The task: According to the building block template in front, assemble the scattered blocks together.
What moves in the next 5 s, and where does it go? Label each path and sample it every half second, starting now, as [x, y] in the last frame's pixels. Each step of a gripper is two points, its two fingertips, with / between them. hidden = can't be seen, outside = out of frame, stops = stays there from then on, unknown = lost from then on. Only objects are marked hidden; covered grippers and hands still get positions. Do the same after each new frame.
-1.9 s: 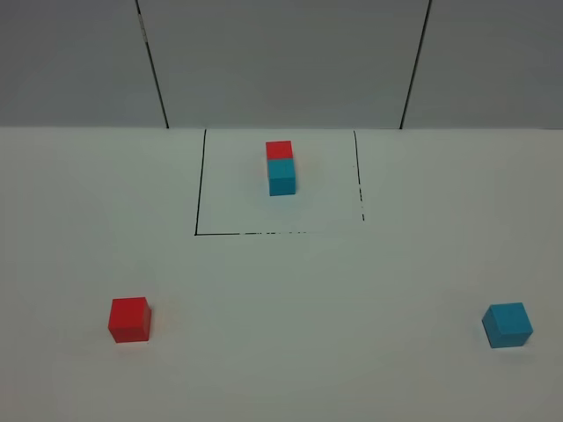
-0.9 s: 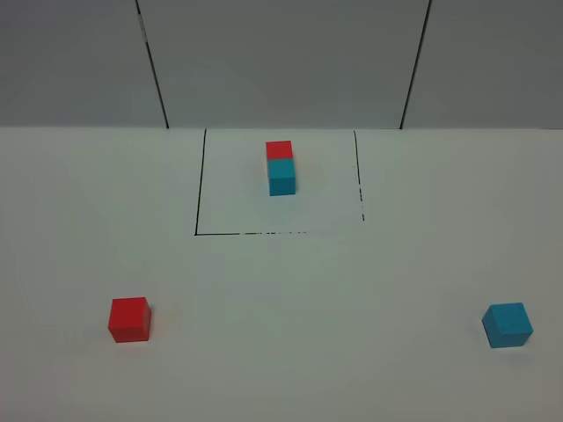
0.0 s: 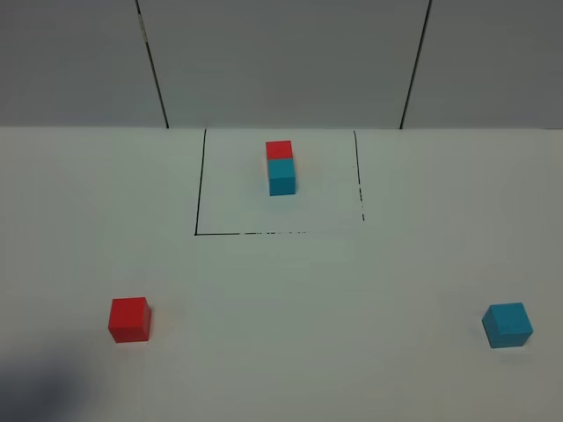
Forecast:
red cube: [130, 319] [130, 319] [130, 319] [130, 319] [130, 319] [130, 319] [130, 319] [128, 319] [123, 318] [106, 310] [121, 262]
left gripper: outside outside outside outside [82, 329]/[154, 324] [86, 336]/[151, 331] [91, 343]/[148, 339] [96, 346]/[145, 342] [100, 343]/[141, 341] [81, 327]/[115, 337] [108, 291]/[122, 268]

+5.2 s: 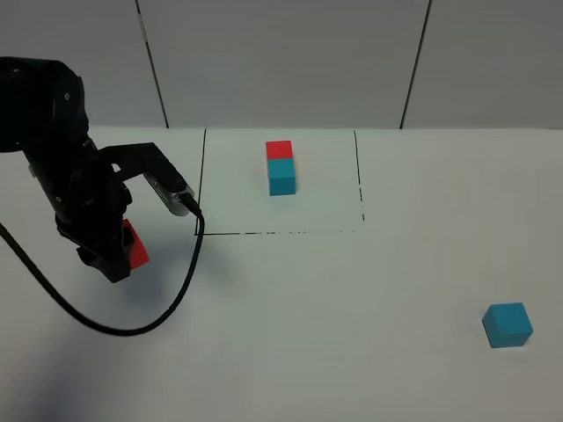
red cube: [126, 247] [175, 258] [217, 264] [225, 275] [233, 285] [247, 290] [245, 292] stops
left gripper: [116, 280]/[125, 246] [153, 295]/[167, 256] [201, 293]/[209, 258] [209, 303]/[217, 268] [218, 310]/[227, 275] [232, 315]/[240, 281] [229, 317]/[238, 281] [227, 320]/[237, 279] [240, 296]/[253, 260] [209, 260]/[222, 229] [129, 244]/[143, 207]

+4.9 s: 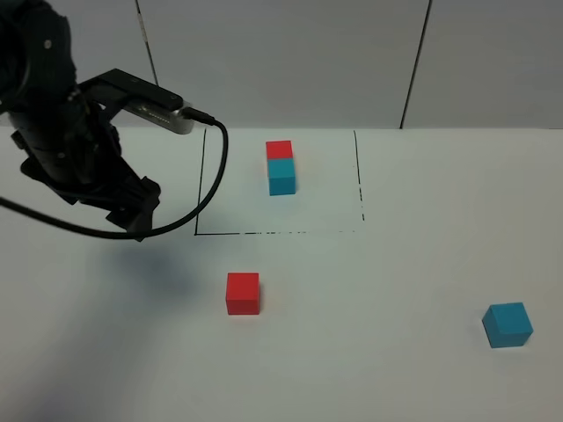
left gripper: [139, 239]/[151, 202] [78, 270]/[102, 234] [28, 319]/[53, 273] [7, 337]/[29, 287] [0, 350]/[11, 301] outside outside outside outside outside outside

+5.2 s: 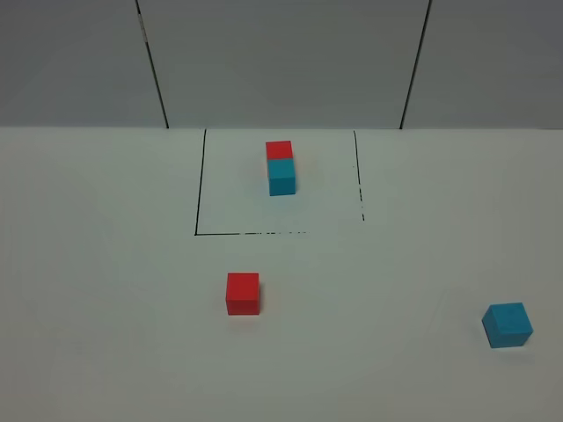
right gripper: outside outside outside outside [548, 346]/[561, 346] [504, 315]/[561, 313] [488, 324]/[561, 319] [488, 336]/[556, 331] [488, 349]/[551, 343] [495, 350]/[541, 345] [500, 348]/[536, 345]

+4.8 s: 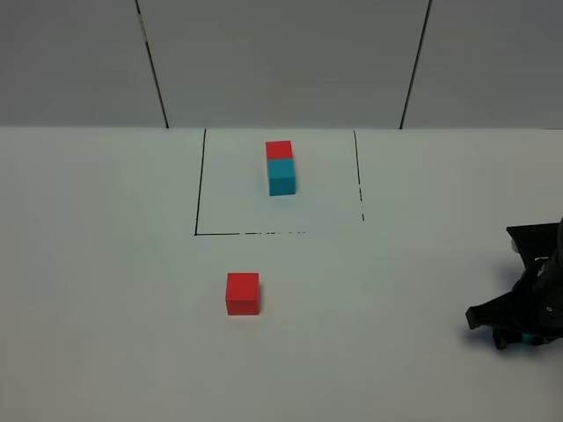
blue cube: [517, 324] [502, 313] [454, 290] [398, 280] [357, 286] [316, 292] [296, 295] [287, 295] [281, 295] stops
right gripper: [500, 348]/[536, 345] [492, 342]/[510, 326] [463, 328]/[454, 292] [419, 321]/[406, 281] [377, 323]/[367, 284] [334, 325]/[327, 286] [314, 327]/[307, 288] [305, 329]/[299, 288] [299, 331]/[293, 290] stops

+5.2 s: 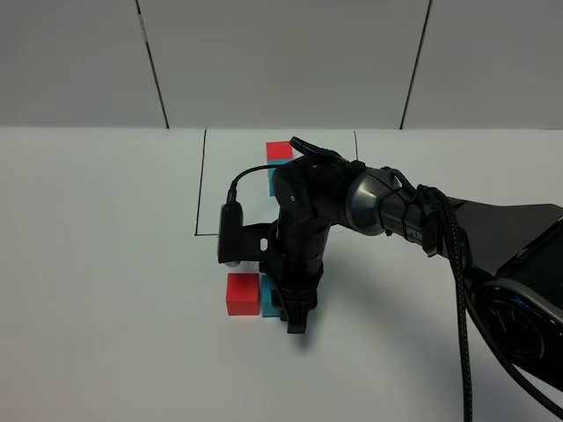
right gripper: [296, 332]/[290, 290] [295, 332]/[290, 290] [296, 332]/[289, 290] [286, 338]/[281, 283] [273, 329]/[272, 269] [262, 309]/[266, 252] [282, 244]/[270, 201] [341, 205]/[320, 166] [334, 232]/[320, 188] [282, 276]/[277, 229] [243, 310]/[244, 259]

